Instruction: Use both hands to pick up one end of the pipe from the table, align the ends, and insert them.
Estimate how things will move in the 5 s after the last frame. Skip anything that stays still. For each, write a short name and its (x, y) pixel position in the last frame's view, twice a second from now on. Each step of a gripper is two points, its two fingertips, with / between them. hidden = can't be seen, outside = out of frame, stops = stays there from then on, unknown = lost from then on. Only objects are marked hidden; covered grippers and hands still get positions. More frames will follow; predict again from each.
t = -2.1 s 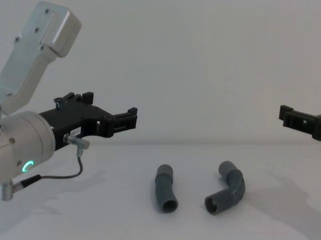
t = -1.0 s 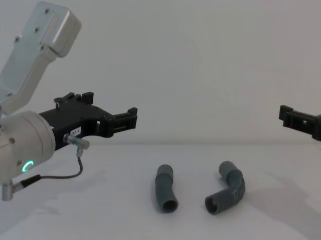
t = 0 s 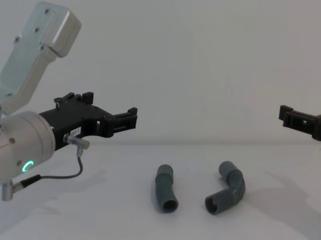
robot's left gripper: (93, 95)/(135, 112) (93, 95)/(135, 112) (93, 95)/(135, 112) (93, 95)/(135, 112) (93, 96)/(135, 112) (91, 105)/(132, 119) (93, 126)/(134, 137) (111, 143)/(151, 152) (124, 153)/(164, 161) (129, 159)/(169, 170) (131, 159)/(171, 170)
robot's right gripper: (283, 107)/outside (283, 107)/outside (283, 107)/outside (283, 107)/outside (280, 106)/outside (258, 108)/(300, 102) (241, 125)/(282, 120) (230, 143)/(270, 138) (222, 156)/(262, 151) (213, 163)/(253, 157) (207, 166)/(246, 161)

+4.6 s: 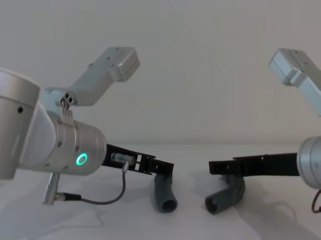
gray hose with white connector: (165, 187) (164, 187) (163, 187) (165, 187) (165, 187) (165, 187) (165, 187) (162, 187) (158, 186) (155, 178) (158, 155)
bent gray corrugated hose: (231, 190) (231, 190) (231, 190) (231, 190) (231, 190) (232, 190) (236, 191) (239, 192) (241, 192) (247, 186) (263, 164)
robot's left gripper: (128, 159)/(169, 170) (132, 160)/(172, 170) (141, 172)/(182, 179) (141, 176)/(182, 182) (141, 175)/(182, 182) (143, 174)/(184, 182) (144, 176)/(183, 184) (151, 178)/(174, 184) (155, 179)/(169, 183) (154, 173)/(168, 177) (159, 146)/(172, 152)
robot's right gripper: (212, 164)/(251, 158) (206, 166)/(246, 161) (205, 165)/(244, 161) (209, 167)/(247, 158) (215, 173)/(252, 159) (217, 183)/(253, 168) (217, 187)/(250, 172) (225, 184)/(241, 177) (228, 183)/(239, 178) (231, 178)/(241, 173) (246, 155)/(255, 148)

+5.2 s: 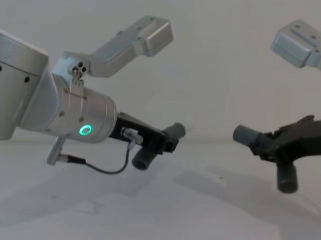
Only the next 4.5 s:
gray hose with white connector: (160, 145) (169, 121) (174, 112) (179, 105) (181, 108) (188, 111) (192, 112) (193, 114) stops
bent gray corrugated hose: (271, 154) (290, 127) (291, 127) (294, 124) (300, 112) (304, 107) (312, 108) (307, 106) (298, 105) (293, 108)
robot's left gripper: (163, 135)/(175, 143) (174, 110)/(184, 121) (185, 93)/(192, 108) (187, 94)/(194, 109) (188, 97)/(195, 112) (198, 100)/(202, 117) (200, 101)/(202, 119) stops
robot's right gripper: (253, 145)/(262, 137) (270, 119)/(277, 108) (275, 110)/(280, 97) (270, 123)/(273, 109) (276, 108)/(278, 93) (279, 106)/(280, 91) (292, 110)/(291, 95) (286, 109)/(284, 92) (274, 106)/(273, 89) (272, 114)/(270, 97)

